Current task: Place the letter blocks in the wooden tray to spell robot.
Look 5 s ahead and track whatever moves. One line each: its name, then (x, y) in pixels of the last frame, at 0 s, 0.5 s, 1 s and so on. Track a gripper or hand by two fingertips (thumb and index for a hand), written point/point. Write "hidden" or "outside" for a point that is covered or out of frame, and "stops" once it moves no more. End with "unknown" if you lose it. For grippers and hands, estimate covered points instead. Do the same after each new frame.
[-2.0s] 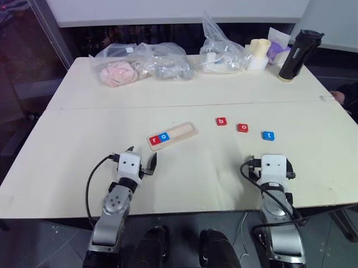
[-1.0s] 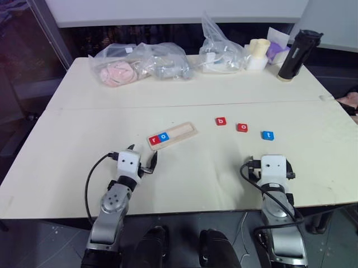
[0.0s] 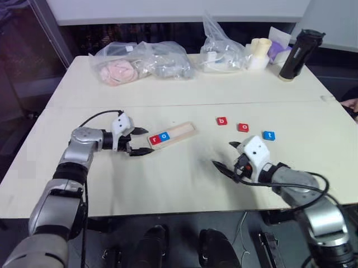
wooden tray: (172, 136) (174, 136) (176, 135) (179, 137) (187, 149) (194, 159) (199, 166) (191, 166) stops
red letter r block: (155, 140) (156, 139) (158, 138) (161, 140) (168, 150) (174, 158) (178, 165) (171, 165) stops
blue letter o block: (164, 136) (166, 136) (167, 135) (170, 137) (178, 148) (185, 157) (190, 164) (182, 165) (183, 164) (182, 164) (180, 164)
blue letter t block: (268, 136) (270, 136) (272, 137) (275, 138) (275, 138) (275, 138) (275, 138) hidden hidden hidden (262, 133)
left gripper: (149, 132)/(155, 150) (151, 134)/(158, 152) (154, 132)/(161, 150) (157, 134)/(162, 151) (165, 143)/(168, 161) (171, 150)/(173, 170) (176, 154)/(177, 178) (163, 157)/(162, 181) (149, 143)/(155, 165) (150, 140)/(157, 162) (150, 136)/(160, 158)
right gripper: (229, 143)/(212, 161) (231, 146)/(219, 170) (229, 144)/(218, 169) (229, 143)/(217, 168) (229, 142)/(217, 167) (229, 142)/(217, 167) (229, 142)/(217, 166) (229, 142)/(218, 167) (230, 113)/(211, 130) (225, 113)/(209, 126) (219, 113)/(206, 122)
human hand on the left: (341, 103)/(347, 108) (342, 104)/(348, 109) (345, 107)/(351, 111) (347, 108)/(353, 113) (348, 108)/(353, 113) (347, 108)/(353, 113) (347, 108)/(353, 113) (334, 102)/(345, 111) (337, 102)/(346, 108) (334, 101)/(344, 106) (332, 100)/(342, 105)

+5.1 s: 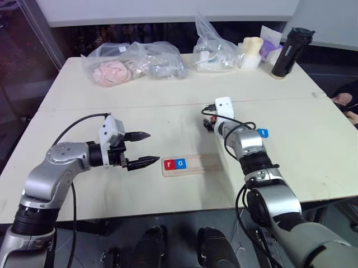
red letter b block: (215, 119) (224, 131) (244, 158) (243, 162) (243, 162) (242, 161) (225, 159) (194, 160) (193, 162) stops
left gripper: (150, 135)/(160, 157) (153, 137)/(163, 160) (159, 142)/(166, 165) (158, 141)/(165, 164) (156, 141)/(164, 164) (156, 146)/(162, 171) (156, 148)/(161, 173) (157, 153)/(161, 180) (158, 155)/(162, 181) stops
right gripper: (218, 113)/(205, 122) (226, 127)/(219, 133) (246, 150)/(240, 159) (245, 142)/(235, 159) (239, 149)/(234, 171) (240, 153)/(238, 171) (225, 152)/(223, 164) (194, 153)/(193, 166) (192, 155)/(191, 168) (203, 145)/(199, 157) (223, 127)/(213, 138)
human hand on the right: (344, 112)/(348, 119) (351, 113)/(353, 120) (346, 108)/(346, 116) (344, 111)/(348, 117) (343, 108)/(347, 115) (345, 109)/(348, 116) stops

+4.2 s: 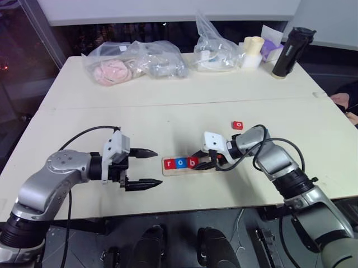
red letter o block: (237, 126) (237, 125) (236, 125) (236, 125) (237, 125) (240, 138) (243, 153) (245, 161) (246, 163) (245, 163) (231, 159)
left gripper: (158, 155)/(163, 181) (159, 154)/(164, 181) (160, 153)/(165, 180) (162, 152)/(167, 179) (160, 151)/(166, 178) (161, 154)/(166, 180) (161, 152)/(166, 178) (162, 151)/(167, 176) stops
right gripper: (192, 155)/(191, 168) (211, 138)/(205, 149) (230, 120)/(218, 131) (242, 115)/(226, 127) (238, 120)/(230, 126) (242, 133)/(235, 140) (245, 148)/(238, 155) (245, 146)/(233, 161) (243, 144)/(238, 168) (243, 152)/(244, 170) (233, 153)/(232, 165)

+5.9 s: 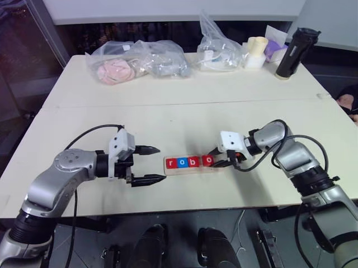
blue letter t block: hidden hidden hidden hidden (266, 134) (265, 133) (260, 135) (249, 149) (244, 159) (246, 160) (247, 161)
left gripper: (161, 151)/(166, 177) (161, 151)/(167, 177) (162, 151)/(168, 177) (162, 151)/(168, 177) (164, 152)/(170, 178) (167, 152)/(172, 178) (168, 149)/(173, 176) stops
right gripper: (209, 154)/(209, 166) (206, 154)/(206, 166) (205, 151)/(207, 168) (210, 134)/(210, 157) (239, 113)/(231, 130) (268, 121)/(256, 128) (263, 131)/(254, 136) (252, 145)/(244, 151) (246, 153)/(239, 162) (247, 151)/(240, 168) (248, 150)/(241, 174)

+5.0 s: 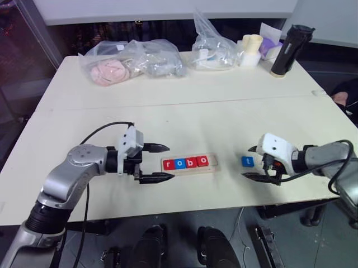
blue letter t block: (247, 161) (243, 159) (238, 155) (227, 156) (220, 158) (216, 160) stops
right gripper: (248, 150)/(241, 174) (244, 147)/(240, 167) (236, 147)/(234, 163) (224, 150)/(224, 162) (218, 152)/(218, 165) (212, 153)/(214, 166) (210, 152)/(212, 169) (209, 148)/(212, 169) (213, 137)/(214, 160) (219, 128)/(216, 150) (220, 128)/(217, 150)
human hand on the left: (332, 97)/(342, 105) (334, 98)/(344, 106) (335, 99)/(345, 107) (338, 100)/(348, 109) stops

